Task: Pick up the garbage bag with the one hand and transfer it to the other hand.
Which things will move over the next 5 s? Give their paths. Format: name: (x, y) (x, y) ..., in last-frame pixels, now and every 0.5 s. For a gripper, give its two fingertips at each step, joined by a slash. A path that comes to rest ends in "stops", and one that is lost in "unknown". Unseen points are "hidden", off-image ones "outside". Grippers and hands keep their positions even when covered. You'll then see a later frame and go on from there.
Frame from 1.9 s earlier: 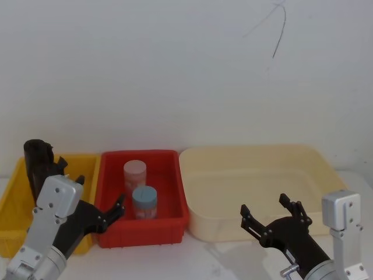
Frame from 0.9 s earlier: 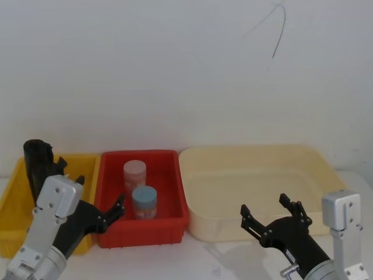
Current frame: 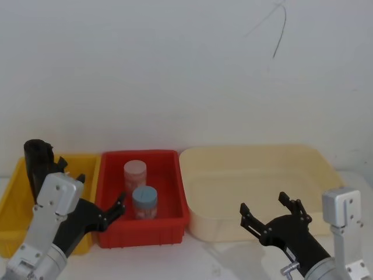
left gripper: (82, 176)/(123, 195) (76, 160)/(120, 180) (45, 175)/(92, 193) (17, 197)/(63, 213) (11, 202)/(57, 218) (16, 195)/(59, 212) (21, 188)/(62, 205) (26, 177)/(67, 192) (31, 167)/(72, 177) (33, 166)/(74, 175) (33, 165)/(74, 173)
right gripper: (244, 206)/(283, 195) (229, 180)/(268, 167) (193, 173)/(231, 156) (164, 177)/(200, 157) (149, 181)/(184, 160) (142, 186)/(177, 166) (135, 191)/(170, 171) (134, 190)/(168, 171) (133, 188)/(167, 170) (129, 190)/(164, 172) (123, 192)/(158, 176)

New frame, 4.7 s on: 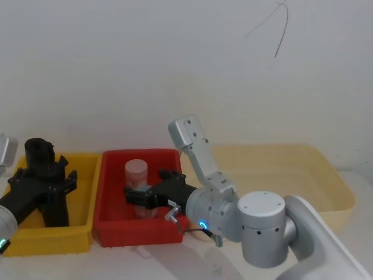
left gripper: (33, 165)/(74, 174) (33, 165)/(73, 173) (33, 165)/(73, 173) (33, 165)/(73, 173) (33, 165)/(73, 173) (33, 165)/(73, 173) (33, 165)/(73, 173) (40, 167)/(67, 172) (40, 167)/(67, 172) (40, 167)/(67, 172) (42, 164)/(69, 169)
right gripper: (127, 191)/(162, 174) (121, 192)/(156, 177) (124, 195)/(158, 179) (127, 198)/(159, 181) (130, 201)/(159, 185) (132, 202)/(158, 188) (133, 202)/(157, 188) (133, 202)/(157, 188) (133, 202)/(157, 188) (133, 202)/(157, 188) (134, 199)/(158, 185)

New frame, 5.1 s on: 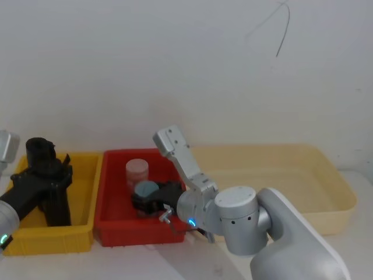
black garbage bag roll: (55, 192) (62, 177) (71, 150) (94, 121) (126, 120) (158, 119) (179, 118) stops
toothpick jar with blue lid: (147, 199) (143, 174) (158, 146) (194, 128) (219, 136) (244, 144) (255, 158) (249, 176) stops
left gripper: (43, 163)/(69, 169) (47, 143)/(73, 148) (58, 116)/(86, 121) (85, 86)/(111, 93) (118, 85)/(142, 92) (150, 84)/(173, 92) (171, 83)/(193, 91) stops
right gripper: (134, 198)/(158, 184) (131, 169)/(156, 157) (146, 139)/(170, 128) (180, 122)/(206, 111) (205, 128)/(232, 120) (231, 135)/(257, 128) (243, 140)/(275, 134) (233, 144)/(273, 135) (219, 145)/(256, 133) (195, 147)/(230, 132) (167, 146)/(201, 129)

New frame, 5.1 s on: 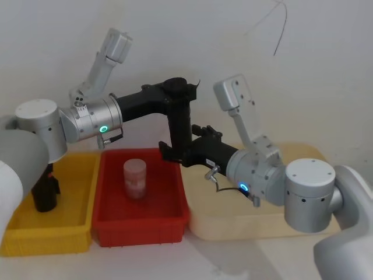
black garbage bag roll: (179, 117) (179, 117) (179, 117) (179, 117) (180, 117) (183, 117) (184, 116) (197, 116) (227, 118) (255, 134) (279, 171)
left gripper: (172, 82)/(194, 90) (172, 82)/(194, 90) (172, 82)/(194, 90) (172, 82)/(194, 90) (172, 82)/(194, 90) (174, 82)/(195, 90) (175, 83)/(197, 93) (175, 84)/(199, 97) stops
right gripper: (162, 145)/(195, 129) (163, 139)/(198, 125) (167, 136)/(204, 124) (165, 136)/(201, 124) (167, 131)/(196, 122) (172, 128)/(196, 123) (174, 127)/(197, 123) (186, 127)/(210, 123) (216, 128)/(241, 125) (241, 132)/(273, 129) (258, 140)/(306, 138)

